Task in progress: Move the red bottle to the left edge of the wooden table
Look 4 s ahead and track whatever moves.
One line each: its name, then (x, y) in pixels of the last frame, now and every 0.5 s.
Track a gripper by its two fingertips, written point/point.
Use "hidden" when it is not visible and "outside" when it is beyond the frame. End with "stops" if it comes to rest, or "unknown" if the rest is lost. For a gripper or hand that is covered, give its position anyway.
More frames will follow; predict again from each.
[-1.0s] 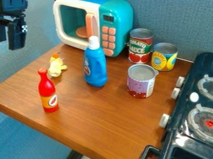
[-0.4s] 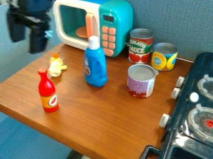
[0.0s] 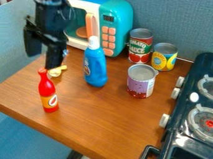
red bottle: (48, 91) (48, 91) (48, 91) (43, 87) (19, 79) (9, 72) (12, 75) (14, 77) (14, 77)
black robot gripper: (34, 55)/(53, 67) (34, 64)/(50, 74) (34, 73)/(48, 81) (29, 73)/(38, 78) (9, 63)/(13, 66) (0, 57)/(5, 60) (0, 62)/(8, 66) (0, 60)/(11, 66) (0, 50)/(10, 59)

